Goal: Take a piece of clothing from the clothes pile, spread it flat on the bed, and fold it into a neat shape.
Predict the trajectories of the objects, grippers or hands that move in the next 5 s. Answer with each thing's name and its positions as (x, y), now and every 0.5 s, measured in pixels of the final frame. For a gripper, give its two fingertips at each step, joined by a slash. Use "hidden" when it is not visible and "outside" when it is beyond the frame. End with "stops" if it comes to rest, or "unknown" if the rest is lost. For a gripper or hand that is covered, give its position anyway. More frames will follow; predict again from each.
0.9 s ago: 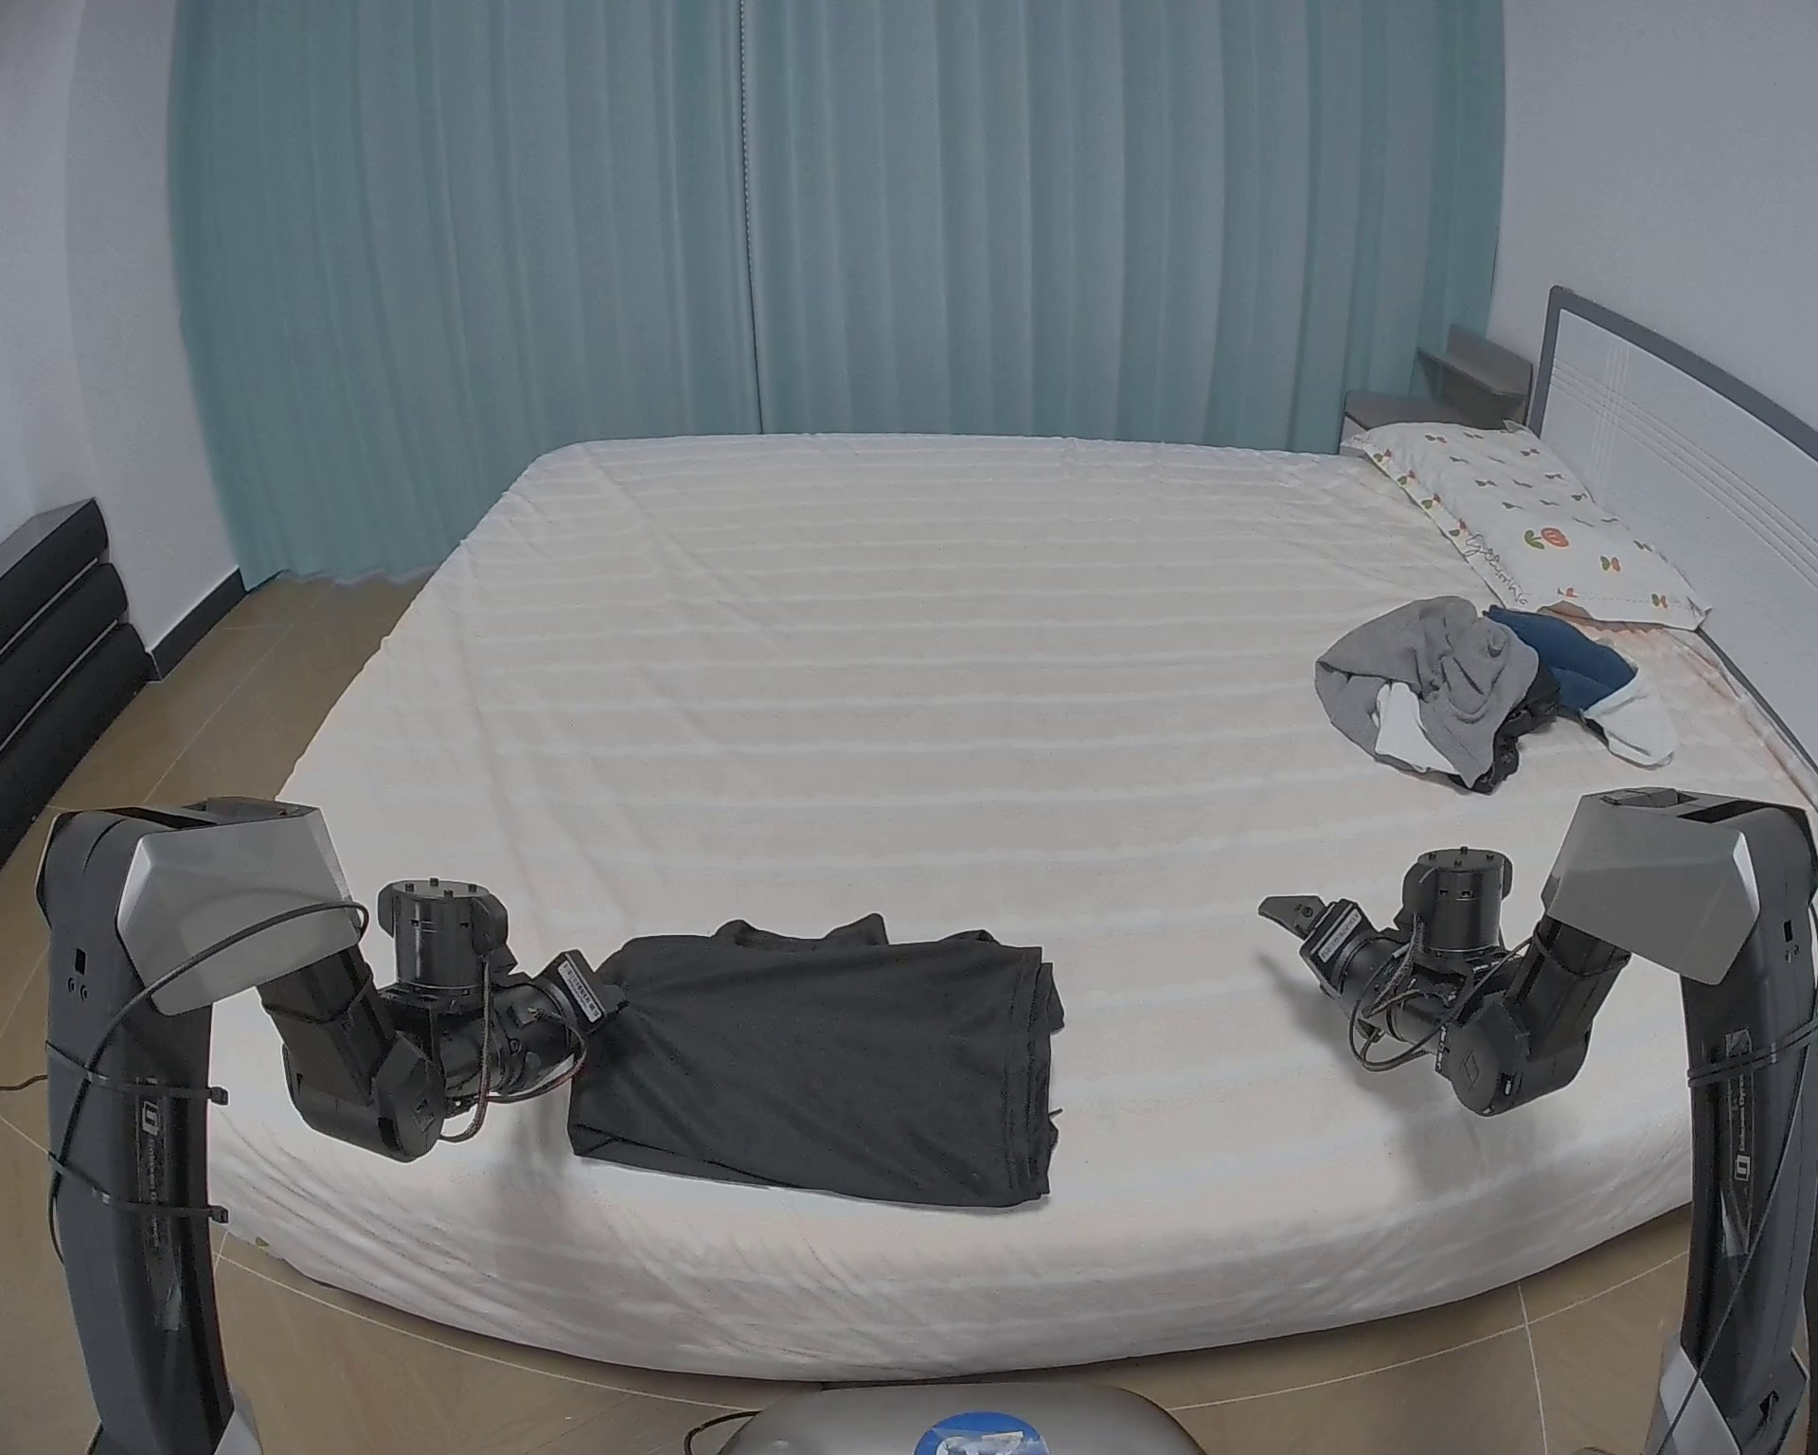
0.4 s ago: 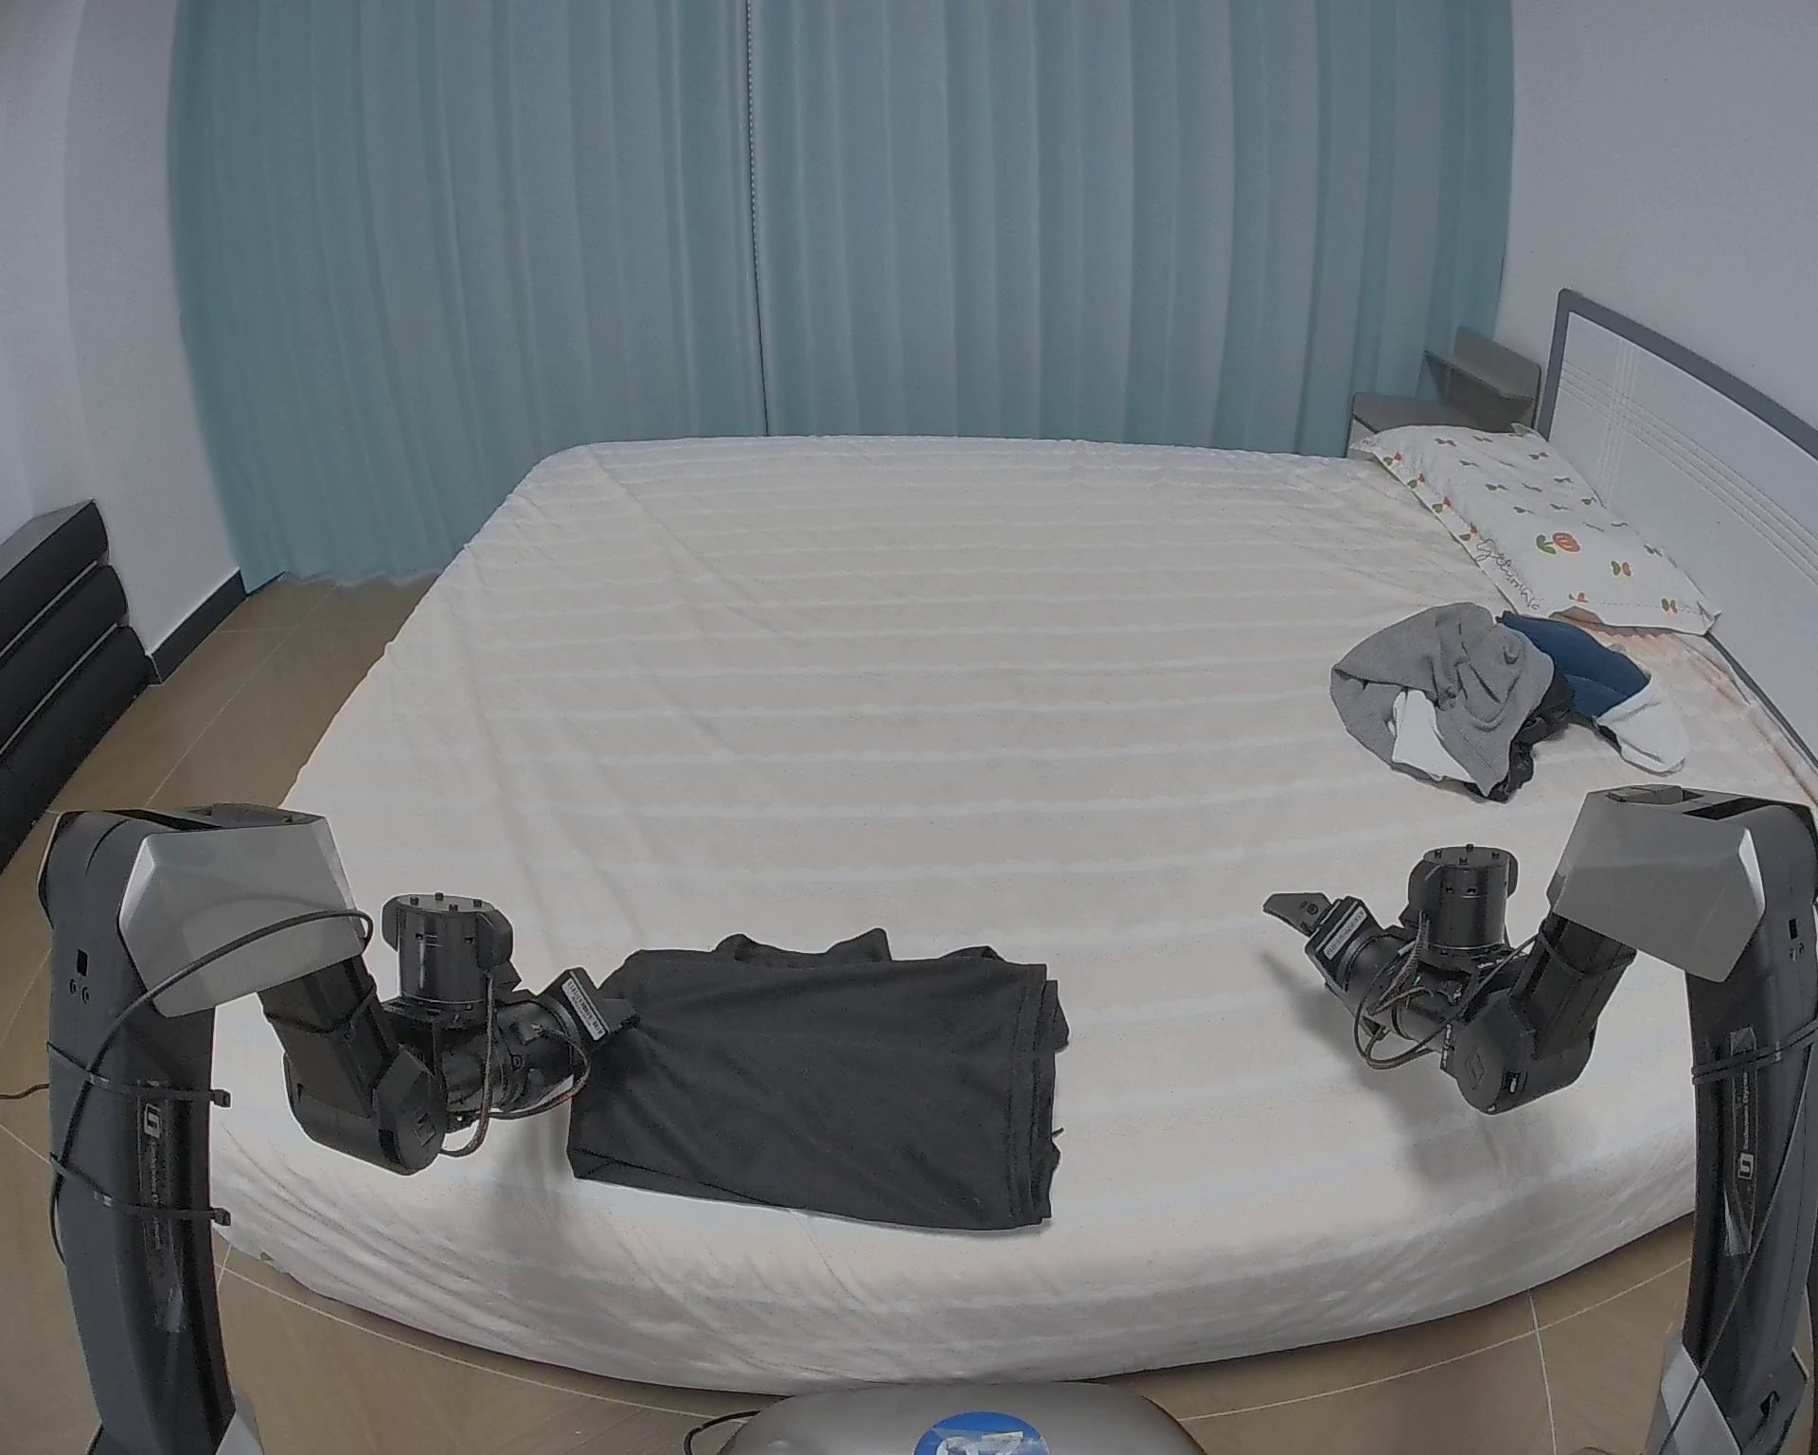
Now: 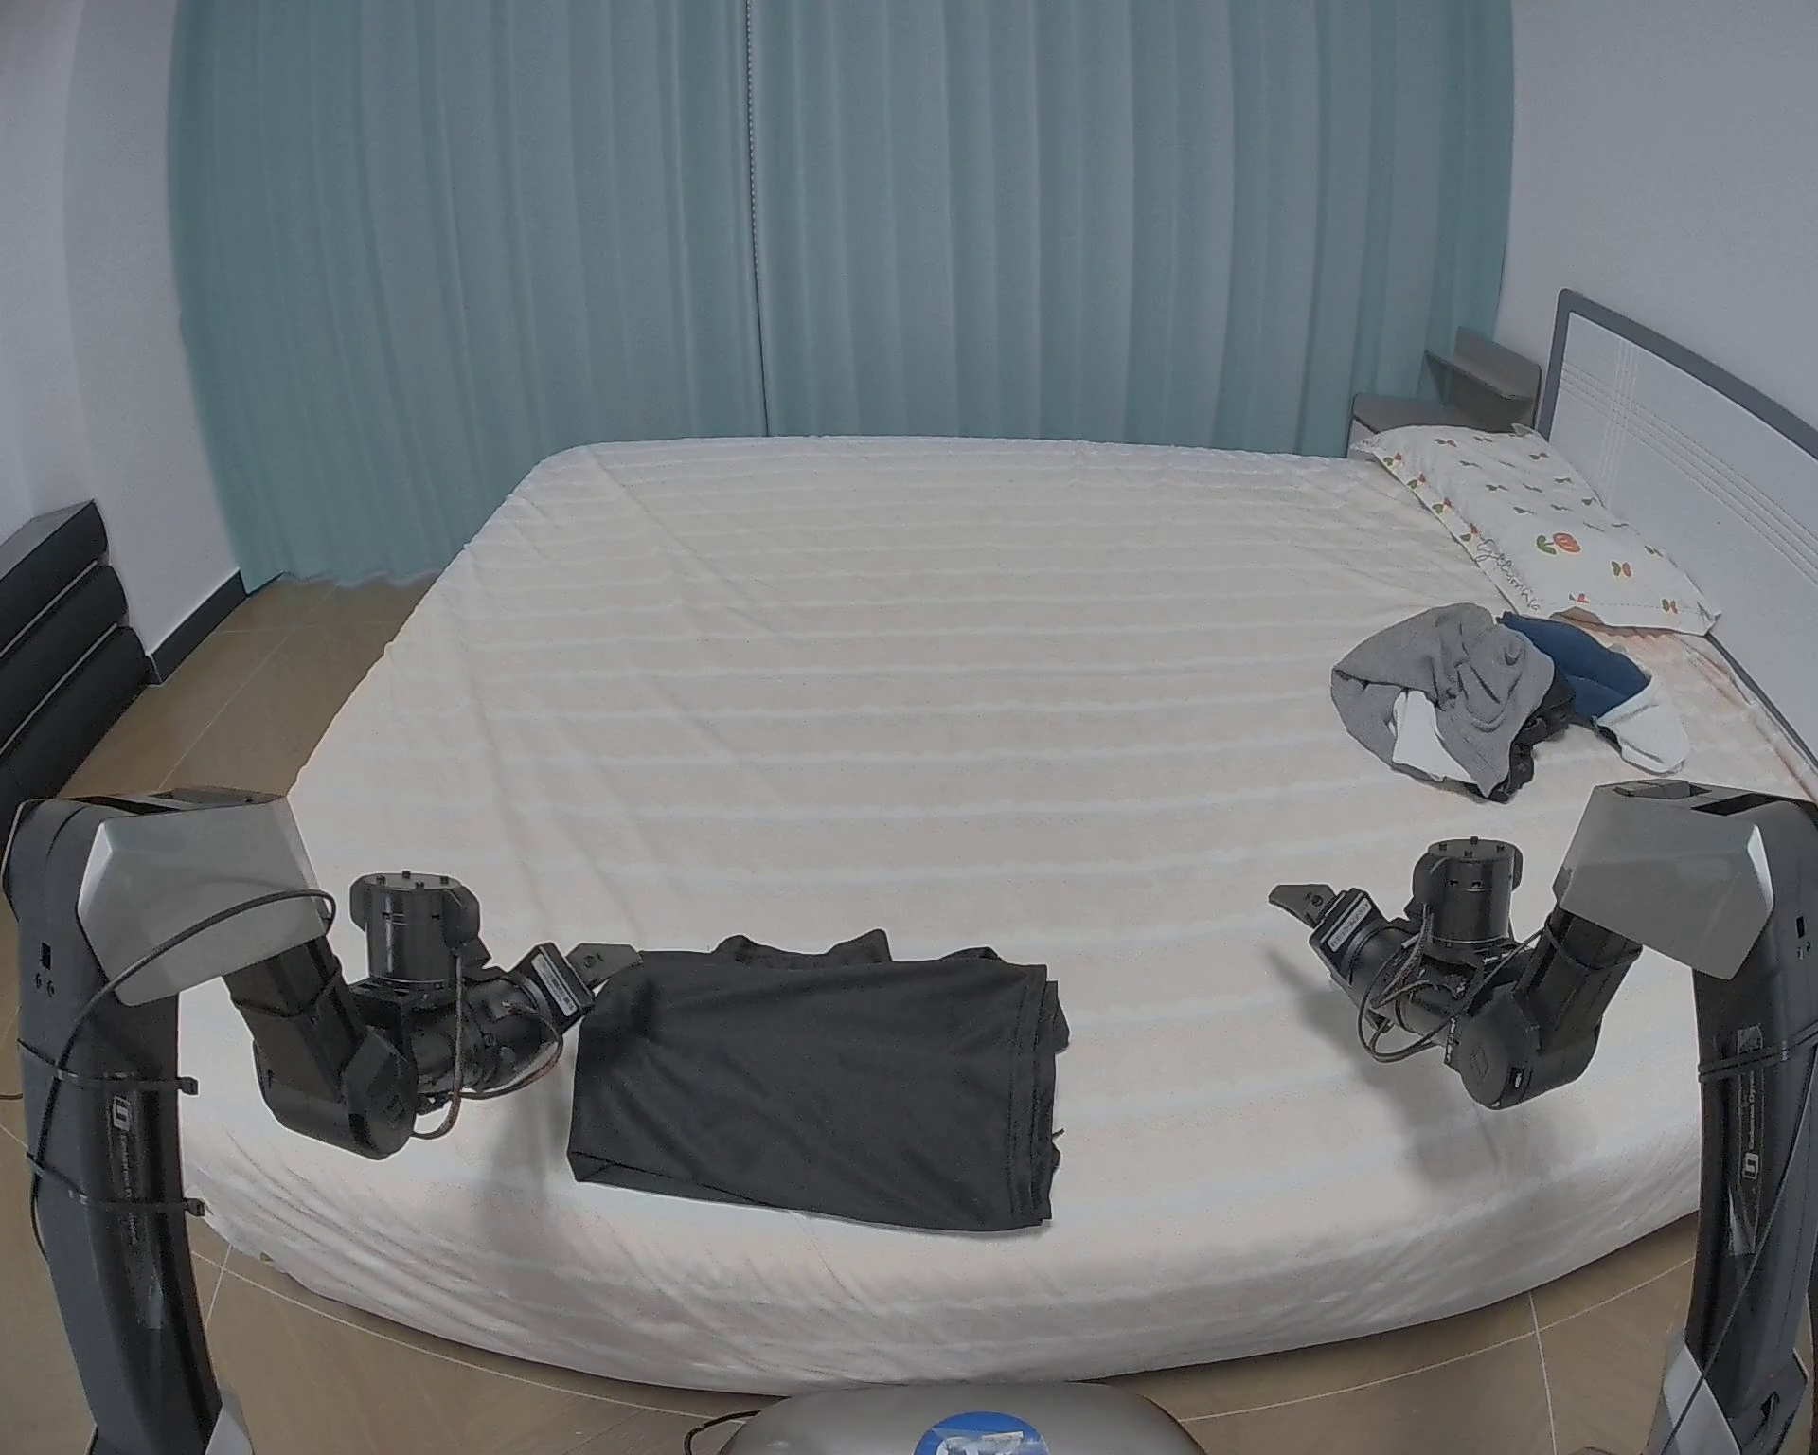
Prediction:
robot's left gripper: (557, 1023)/(633, 955) (482, 900)/(565, 825) (388, 842)/(490, 774) (225, 789)/(327, 721) (51, 872)/(134, 841) outside/(29, 1084) outside/(12, 1138) (27, 1152)/(142, 1222) (44, 1190)/(162, 1238) (85, 1212)/(208, 1275) (85, 1211)/(211, 1278)
robot's right gripper: (1281, 884)/(1337, 960) (1297, 853)/(1368, 921) (1393, 792)/(1481, 849) (1598, 758)/(1683, 795) (1738, 1056)/outside outside outside (1707, 1230)/(1816, 1125) (1686, 1248)/(1793, 1159) (1685, 1253)/(1786, 1162) (1684, 1254)/(1781, 1171)

